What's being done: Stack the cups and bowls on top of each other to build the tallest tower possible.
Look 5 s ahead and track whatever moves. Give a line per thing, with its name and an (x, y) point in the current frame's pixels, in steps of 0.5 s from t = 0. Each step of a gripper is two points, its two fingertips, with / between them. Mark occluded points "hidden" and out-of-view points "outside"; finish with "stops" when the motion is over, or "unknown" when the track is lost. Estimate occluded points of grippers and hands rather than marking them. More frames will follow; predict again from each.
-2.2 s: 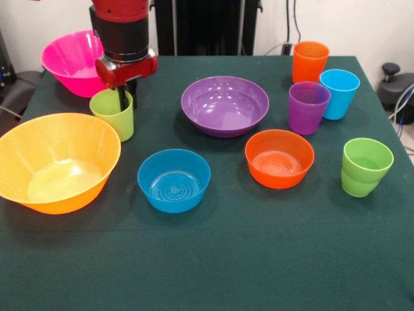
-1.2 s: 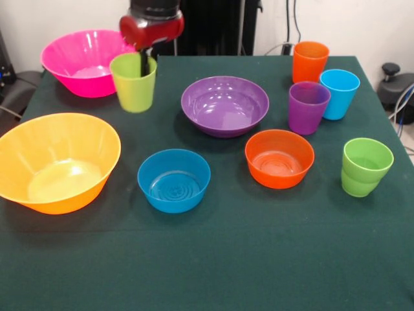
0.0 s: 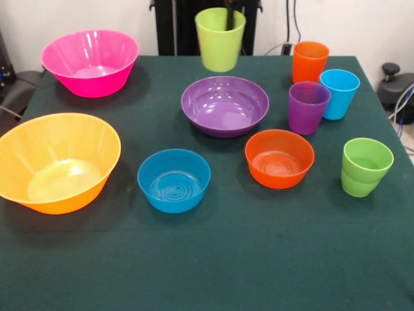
light green cup: (220, 40) (238, 44) (227, 48) (226, 58) (232, 68) (229, 72) (223, 77) (224, 85) (219, 88) (217, 92) (218, 95)
gripper: (231, 34)/(231, 34) (254, 38)/(254, 38) (242, 43)/(242, 43) (239, 50)/(239, 50) (247, 62)/(247, 62) (244, 65)/(244, 65) (235, 70)/(235, 70) (238, 79)/(238, 79) (234, 82)/(234, 82) (230, 85)/(230, 85) (235, 91)/(235, 91)

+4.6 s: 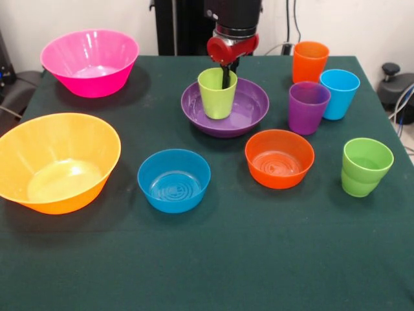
gripper: (231, 88)/(231, 88) (234, 91)/(234, 91) (232, 92)/(232, 92) (238, 89)/(226, 95) (239, 89)/(227, 95) (240, 86)/(226, 92) (232, 75)/(215, 79) (231, 69)/(214, 73) (223, 62)/(205, 67) (189, 66)/(168, 69) (177, 66)/(156, 69)

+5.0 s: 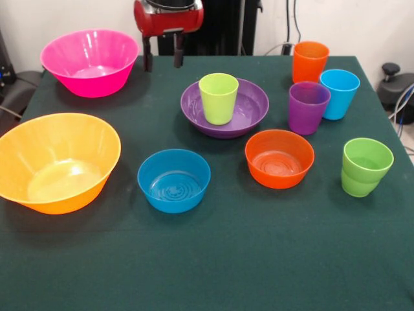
gripper: (178, 66)/(156, 69) (188, 77)/(166, 82) (198, 82)/(176, 88) (211, 84)/(190, 91) (208, 87)/(186, 94) (212, 93)/(190, 100) (196, 94)/(174, 98) (166, 88)/(144, 90) (141, 67)/(119, 67) (125, 35)/(102, 32) (119, 25)/(97, 21)

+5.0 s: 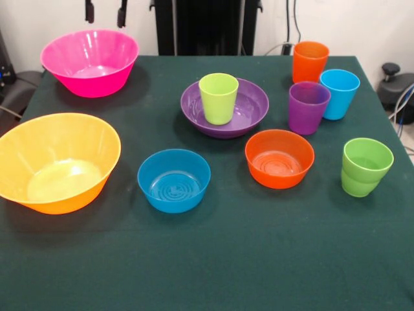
gripper: (119, 26)/(96, 22) (121, 22)/(99, 18) (123, 22)/(100, 18) (150, 41)/(128, 40) (175, 59)/(154, 61) (185, 70)/(164, 74) (193, 84)/(172, 87) (201, 92)/(180, 96) (220, 103)/(201, 109) (226, 108)/(208, 114) (218, 110)/(201, 115)

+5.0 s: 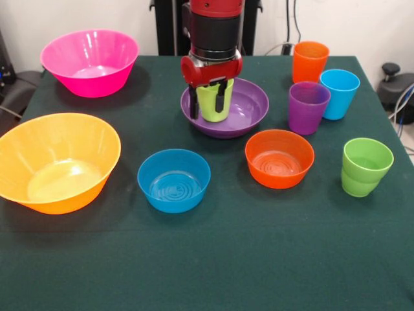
light green cup: (214, 96) (214, 96) (214, 96) (214, 96) (213, 96) (209, 94) (213, 94) (212, 93) (207, 91) (208, 86) (198, 103)
purple bowl: (224, 108) (224, 108) (224, 108) (224, 108) (224, 107) (222, 103) (225, 104) (225, 104) (226, 103) (230, 101) (226, 103)
gripper: (218, 110)/(201, 115) (216, 113)/(198, 118) (210, 113)/(192, 118) (211, 114)/(193, 119) (214, 117)/(196, 122) (219, 124)/(202, 129) (227, 127)/(210, 132) (229, 128)/(212, 133) (229, 129)/(212, 134) (226, 134)/(209, 138) (220, 137)/(202, 141)

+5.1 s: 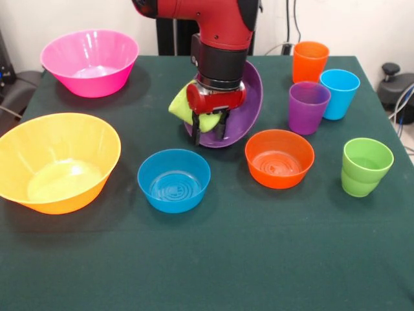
light green cup: (195, 108) (194, 108) (194, 108) (201, 112) (246, 106) (258, 115) (256, 115) (256, 115) (256, 115) (258, 114) (261, 113)
purple bowl: (224, 104) (227, 105) (227, 105) (230, 106) (243, 116) (243, 116) (243, 116) (243, 116) (244, 116) (246, 115) (250, 114)
orange bowl: (279, 159) (279, 159) (279, 159) (281, 160) (287, 167) stops
gripper: (219, 138)/(202, 141) (217, 139)/(199, 143) (216, 139)/(198, 143) (214, 137)/(196, 140) (212, 122)/(191, 123) (224, 109)/(202, 109) (227, 108)/(205, 108) (212, 108)/(191, 110) (214, 108)/(194, 112) (222, 113)/(203, 118) (223, 113)/(204, 119)

